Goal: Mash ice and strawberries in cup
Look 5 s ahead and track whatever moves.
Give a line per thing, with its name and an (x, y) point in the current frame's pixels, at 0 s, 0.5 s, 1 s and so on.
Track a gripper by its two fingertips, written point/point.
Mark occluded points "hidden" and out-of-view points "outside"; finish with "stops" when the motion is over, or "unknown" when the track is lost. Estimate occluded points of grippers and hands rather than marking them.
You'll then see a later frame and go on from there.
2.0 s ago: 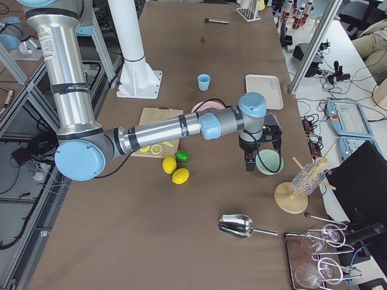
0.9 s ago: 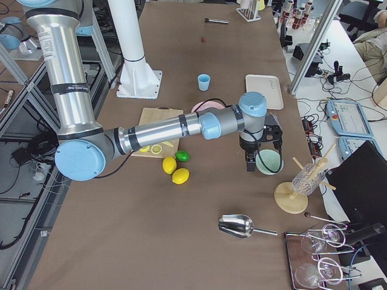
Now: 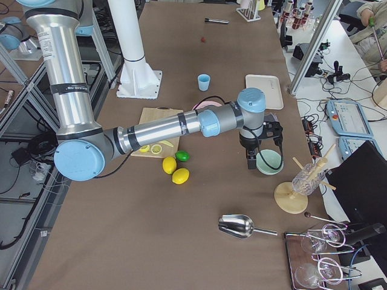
robot's right gripper: (249, 149)/(251, 168) (251, 147)/(253, 165) (252, 141)/(255, 159) (252, 131)/(257, 148) (256, 120)/(262, 136) (254, 110)/(260, 125) (240, 96)/(245, 110) (224, 100)/(227, 113) (216, 109)/(218, 121) (216, 106)/(217, 118) (211, 109)/(212, 120)

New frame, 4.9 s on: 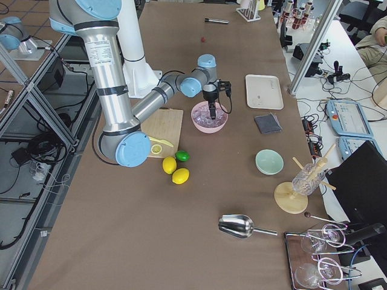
first clear ice cube: (206, 124) (206, 124) (206, 124) (206, 124) (206, 124) (211, 117) (216, 110) (220, 102) (218, 90) (216, 79) (213, 74)
robot's right gripper: (212, 108)/(214, 119) (209, 113)/(210, 123) (207, 115)/(209, 125) (206, 118)/(207, 127) (206, 117)/(206, 124) (210, 119)/(210, 123) (216, 114)/(216, 118) (221, 97)/(221, 101) (222, 75)/(222, 80) (217, 71)/(218, 75) (211, 68)/(212, 72)

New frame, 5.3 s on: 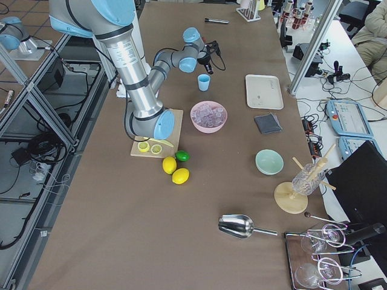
robot's right gripper: (210, 69)/(212, 73) (209, 73)/(211, 76) (206, 73)/(207, 77) (204, 72)/(208, 78) (207, 68)/(213, 79) (219, 68)/(224, 80) (225, 70)/(229, 83) (227, 80)/(229, 93) (228, 83)/(229, 97) (226, 97)/(229, 110) (217, 103)/(221, 114)

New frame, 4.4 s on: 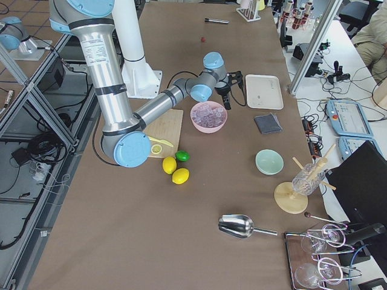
robot's right gripper: (227, 95)/(229, 109) (219, 102)/(222, 114) (213, 106)/(217, 116) (212, 107)/(215, 116) (212, 108)/(215, 117) (213, 111)/(215, 115) (215, 114)/(215, 114) (210, 113)/(212, 118) (206, 110)/(208, 122) (205, 111)/(206, 122) (203, 112)/(204, 123)

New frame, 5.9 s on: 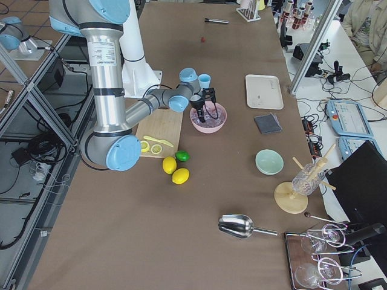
second clear ice cube: (209, 121) (209, 121) (209, 121) (210, 120) (211, 115) (217, 100) (223, 85) (219, 78) (215, 71) (212, 66) (210, 70)
robot's right gripper: (203, 114)/(204, 122) (208, 115)/(208, 119) (205, 114)/(207, 122) (205, 117)/(206, 123) (209, 116)/(210, 118) (214, 105)/(214, 108) (219, 85)/(220, 88) (219, 74)/(220, 77) (214, 71)/(215, 74) (209, 66)/(210, 69) (208, 70)/(209, 73)

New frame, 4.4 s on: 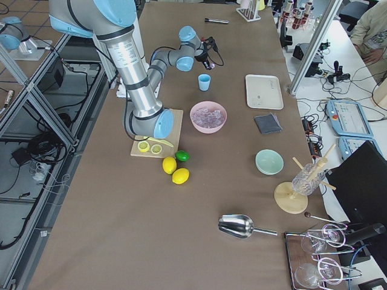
robot's right gripper: (209, 67)/(210, 69) (208, 70)/(210, 72) (205, 73)/(206, 75) (204, 73)/(207, 78) (207, 67)/(213, 77) (222, 65)/(227, 77) (228, 75)/(233, 88) (223, 97)/(229, 111) (212, 109)/(218, 122) (205, 108)/(211, 119) (200, 109)/(207, 119)

